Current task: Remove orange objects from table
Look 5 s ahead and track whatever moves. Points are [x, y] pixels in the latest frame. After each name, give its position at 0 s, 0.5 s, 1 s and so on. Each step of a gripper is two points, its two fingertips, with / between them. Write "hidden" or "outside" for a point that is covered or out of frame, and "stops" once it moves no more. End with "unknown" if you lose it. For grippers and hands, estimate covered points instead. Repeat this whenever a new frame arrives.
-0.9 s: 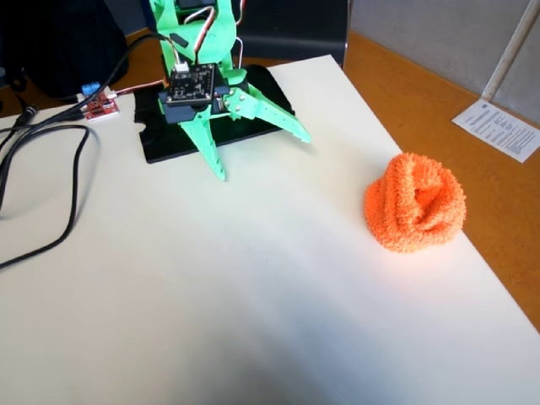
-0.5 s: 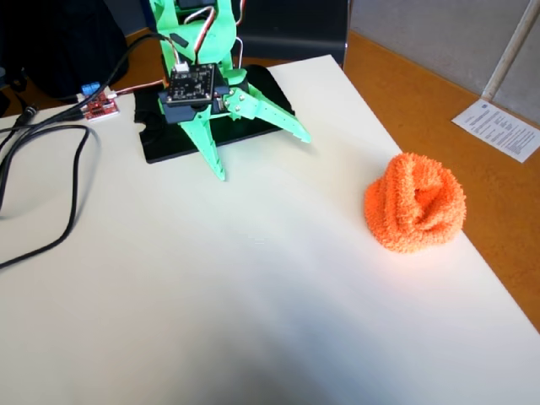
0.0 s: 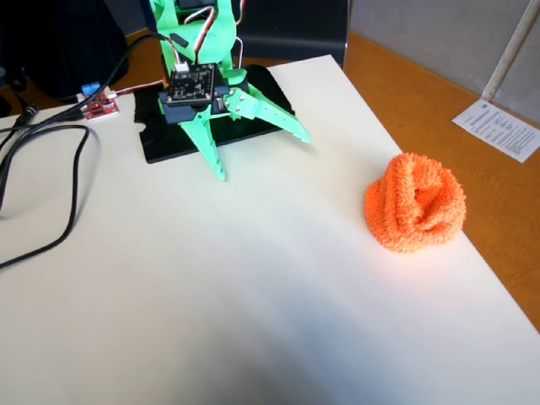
green gripper: [224, 180]/[309, 141] [224, 180]/[309, 141] [201, 187]/[295, 142] [248, 192]/[338, 134] [312, 196]/[396, 124] [361, 203]/[444, 122] [354, 222]/[458, 155] [353, 232]/[458, 167] [351, 238]/[451, 178] outside outside

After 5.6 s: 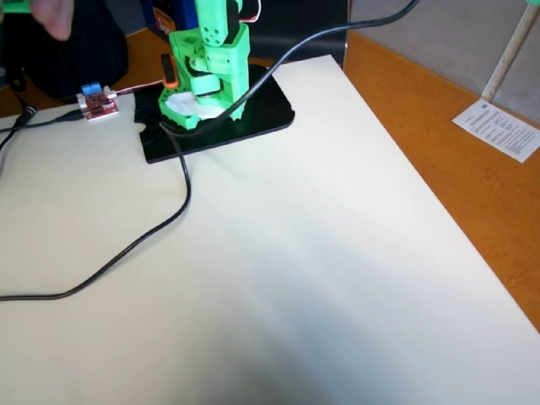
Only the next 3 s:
green gripper: outside outside [395, 182]/[423, 126] [224, 186]/[286, 154] [217, 181]/[288, 162] [224, 179]/[294, 158] [231, 178]/[301, 154]

